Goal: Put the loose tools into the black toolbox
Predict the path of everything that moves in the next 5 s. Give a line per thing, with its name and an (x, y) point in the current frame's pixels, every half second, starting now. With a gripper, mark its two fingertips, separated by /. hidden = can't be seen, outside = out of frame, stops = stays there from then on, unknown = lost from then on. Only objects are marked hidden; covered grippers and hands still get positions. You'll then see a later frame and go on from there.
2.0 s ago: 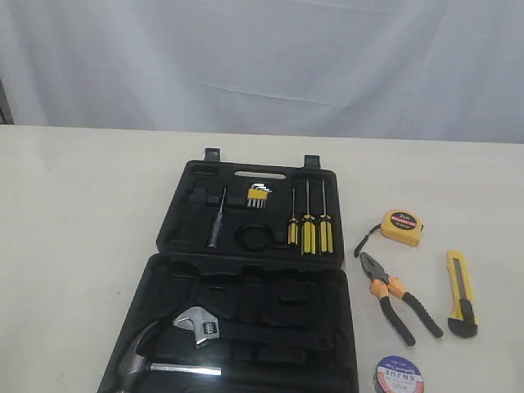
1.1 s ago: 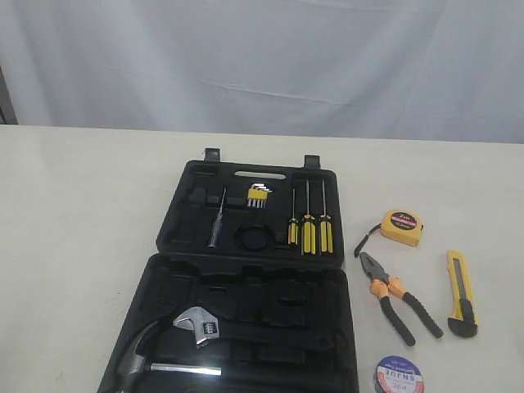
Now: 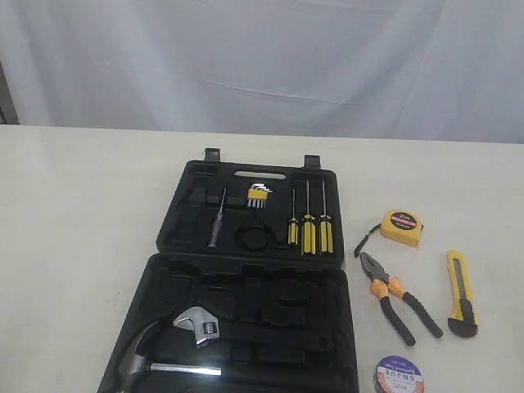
roll of electrical tape: (400, 377) (400, 377) (400, 377) (400, 377) (400, 377) (400, 377) (400, 377) (401, 378) (404, 379) (413, 376) (385, 279)
robot's right gripper: outside (522, 283)/(522, 283) (492, 323)/(492, 323) (432, 367)/(432, 367) (402, 369)/(454, 354) (399, 370)/(455, 354) (387, 360)/(451, 347) (384, 361)/(451, 350) (372, 381)/(435, 370) (384, 389)/(431, 382) (374, 298)/(426, 294)

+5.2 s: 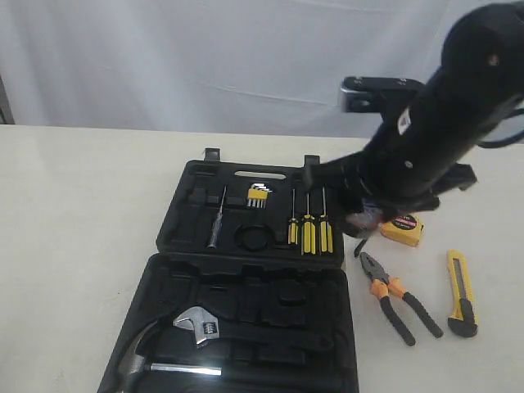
roll of electrical tape: (363, 215) (252, 231) (253, 226) (257, 230) (260, 234) (260, 234) (258, 232) (258, 232) (256, 237) stops
robot's right gripper: (340, 227)/(389, 225) (230, 236)/(266, 225) (232, 231)/(267, 218) (233, 236)/(267, 224) (241, 245)/(276, 231) (240, 247)/(284, 229) (245, 218)/(282, 204) (277, 224)/(278, 223) (252, 235)/(252, 234) (250, 241)/(250, 241) (248, 221)/(248, 221)

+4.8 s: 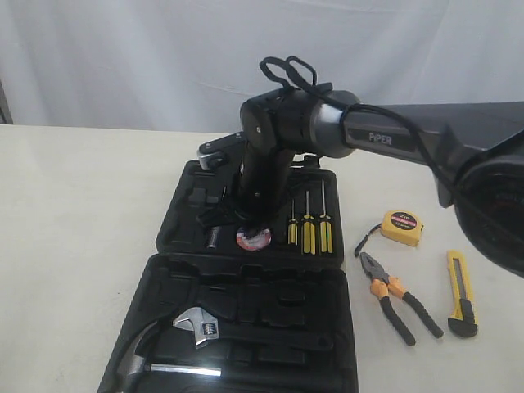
yellow utility knife: (461, 294) (461, 294) (461, 294) (461, 294) (461, 294) (461, 294) (461, 294) (461, 294) (463, 293) (444, 272) (424, 250)
robot's right gripper: (249, 233)/(249, 233) (250, 238)/(250, 238) (252, 223)/(253, 223) (255, 233)/(255, 232) (275, 201)/(275, 201) (397, 199)/(397, 199) (503, 271)/(503, 271) (444, 276)/(486, 279) (436, 290)/(475, 294) (435, 291)/(473, 295) (452, 291)/(476, 293)

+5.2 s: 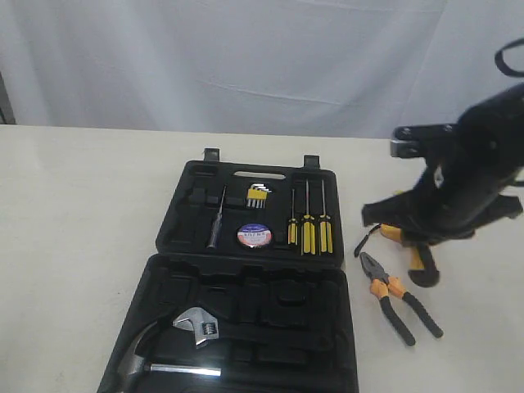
yellow utility knife: (414, 239) (184, 195) hidden hidden hidden hidden hidden hidden (188, 215) hidden (188, 215)
robot's right gripper: (417, 249)/(442, 248) (168, 184)/(192, 182) (175, 196)/(197, 196) (178, 200)/(199, 201) (174, 208)/(196, 209) (174, 210)/(195, 210) (169, 205)/(196, 205) (185, 200)/(185, 200) (181, 202)/(181, 202) (137, 177)/(137, 177) (204, 160)/(205, 160)

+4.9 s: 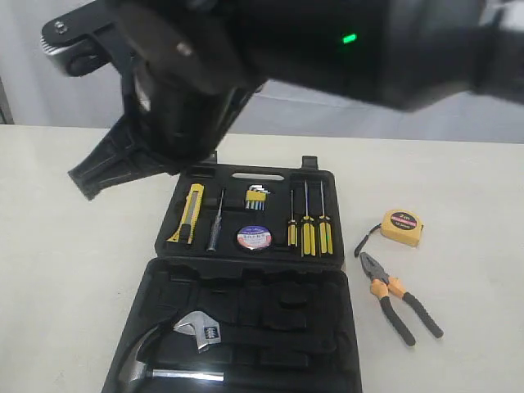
yellow tape measure: (402, 228) (402, 228) (402, 228) (402, 228) (402, 228) (402, 228) (402, 228) (401, 228) (398, 223) (394, 206) (296, 209)
robot's right gripper: (170, 157)/(170, 157) (393, 163)/(393, 163) (438, 210)/(438, 210) (427, 212)/(427, 212) (404, 186)/(404, 186) (388, 231)/(410, 197) (415, 240)/(434, 208) (401, 247)/(418, 218) (402, 249)/(417, 224) (400, 229)/(417, 206) (304, 228)/(317, 196)

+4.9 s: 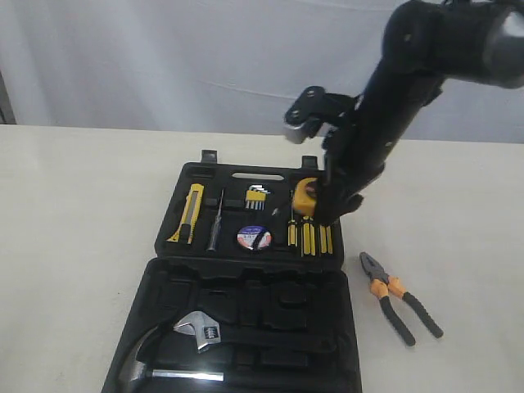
yellow tape measure: (314, 198) (183, 277) (180, 267) (173, 277) (170, 281) (170, 284) (170, 293) (170, 297) stops
robot's right gripper: (325, 218)/(340, 188) (192, 302)/(206, 259) (188, 291)/(198, 248) (177, 306)/(186, 261) (175, 305)/(186, 260) (178, 312)/(190, 260) (176, 310)/(191, 256) (151, 278)/(151, 278) (154, 292)/(154, 292) (155, 294)/(155, 294) (140, 244)/(140, 243)

